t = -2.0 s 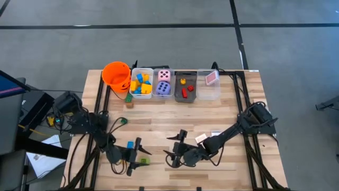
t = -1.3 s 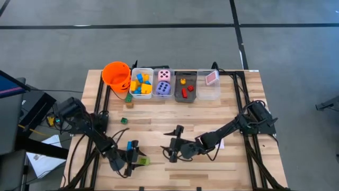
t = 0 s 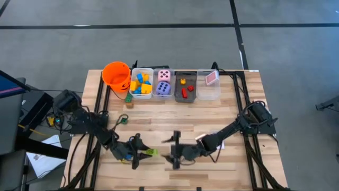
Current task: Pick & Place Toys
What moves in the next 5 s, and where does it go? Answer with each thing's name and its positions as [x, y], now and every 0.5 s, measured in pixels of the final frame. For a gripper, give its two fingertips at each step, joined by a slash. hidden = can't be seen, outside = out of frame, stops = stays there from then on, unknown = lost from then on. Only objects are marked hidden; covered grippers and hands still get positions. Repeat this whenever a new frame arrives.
lime green toy brick: [151, 152] [153, 149] [155, 146] [156, 145] [156, 145] [156, 145] [156, 146] [156, 147] [157, 143] [170, 110] [179, 88]
robot's left gripper: [151, 151]/[152, 156] [153, 152]/[153, 156] [156, 147]/[156, 151] [157, 144]/[158, 148] [157, 144]/[158, 148] [157, 145]/[157, 148] [157, 146]/[157, 150] [157, 146]/[157, 150] [148, 134]/[148, 142] [136, 100]/[140, 107] [138, 102]/[142, 109]
robot's right gripper: [161, 154]/[161, 142] [161, 158]/[160, 146] [159, 156]/[158, 144] [157, 152]/[157, 143] [157, 147]/[157, 147] [158, 149]/[157, 147] [159, 152]/[158, 143] [159, 148]/[159, 144] [160, 143]/[160, 140] [168, 109]/[170, 107] [183, 86]/[185, 84]

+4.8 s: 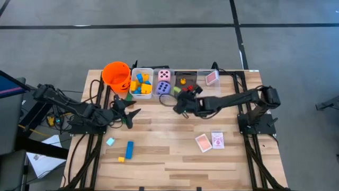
lime green toy brick: [178, 90] [181, 84] [182, 83] [182, 86] stops
brown toy block: [130, 105] hidden hidden [130, 105] hidden hidden hidden hidden [139, 137] [143, 148] [145, 159]
long dark green toy brick: [129, 97] [129, 97] [129, 97] [129, 97] [129, 97] [131, 101] [134, 106] [138, 111] hidden [145, 120] [145, 120]
robot's left gripper: [137, 102]/[141, 108] [139, 104]/[143, 110] [140, 104]/[144, 111] [138, 104]/[142, 110] [124, 99]/[126, 100] [128, 97]/[128, 97] [128, 100]/[128, 100] [135, 113]/[135, 113] [148, 119]/[148, 120] [150, 127]/[150, 128] [152, 156]/[147, 164]
robot's right gripper: [180, 93]/[182, 91] [185, 84]/[189, 80] [184, 98]/[189, 92] [177, 139]/[179, 131] [176, 131]/[179, 124] [176, 132]/[179, 125] [176, 132]/[178, 125] stops

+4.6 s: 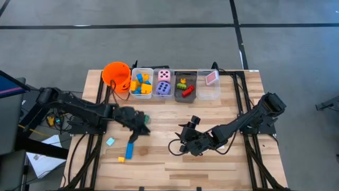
brown toy block: [144, 151] [145, 159] hidden hidden hidden hidden hidden hidden hidden hidden hidden
robot's left gripper: [150, 132]/[150, 135] [149, 163]/[144, 172] [148, 185]/[145, 190] outside [157, 179]/[157, 179] [150, 180]/[150, 180] [143, 177]/[143, 177] outside outside [149, 190]/outside [151, 186]/outside
robot's right gripper: [176, 132]/[178, 125] [174, 133]/[176, 126] [170, 138]/[172, 131] [170, 142]/[173, 135] [170, 144]/[173, 137] [167, 150]/[169, 142] [165, 150]/[167, 142] [166, 156]/[168, 148] stops

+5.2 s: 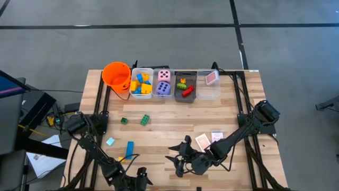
robot's left gripper: [152, 186]/outside [153, 184]/outside [154, 185]/outside [155, 184]/outside [154, 175]/[153, 189] [154, 175]/[152, 189] [152, 190]/outside [156, 184]/outside [159, 185]/outside [160, 183]/outside [161, 180]/outside

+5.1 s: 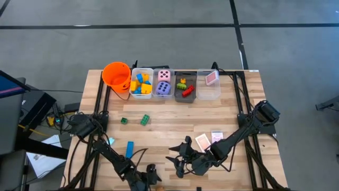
brown toy block: [159, 189] [161, 187] [162, 185] [161, 170] [152, 135] [140, 90] [149, 89] [152, 110] [153, 119] stops
robot's left gripper: [161, 180]/outside [160, 181]/[159, 190] [161, 180]/[160, 187] [163, 176]/[163, 181] [154, 135]/[155, 140] [136, 85]/[140, 88] [153, 89]/[154, 93] [154, 112]/[152, 115] [155, 119]/[153, 122] stops
robot's right gripper: [166, 157]/[169, 149] [166, 157]/[169, 149] [166, 157]/[169, 149] [166, 157]/[168, 149] [162, 154]/[165, 147] [158, 140]/[161, 132] [157, 124]/[160, 117] [158, 123]/[159, 116] [156, 125]/[156, 117] stops

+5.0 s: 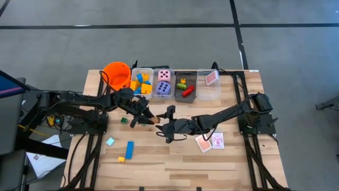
brown toy block: [155, 120] [155, 120] [156, 119] [160, 110] [174, 97] hidden [180, 92] stops
robot's left gripper: [156, 120]/[154, 123] [156, 119]/[155, 122] [157, 117]/[155, 121] [151, 105]/[149, 112] [145, 93]/[146, 100] [145, 93]/[146, 100] [146, 95]/[147, 101] [145, 109]/[146, 115] [142, 114]/[145, 120] [144, 117]/[147, 122] [144, 118]/[147, 122]
robot's right gripper: [156, 125]/[156, 116] [155, 123]/[155, 118] [155, 122]/[155, 117] [157, 113]/[160, 108] [175, 95]/[178, 91] [181, 86]/[186, 82] [167, 100]/[171, 93] [163, 124]/[167, 116] [165, 113]/[170, 106] stops

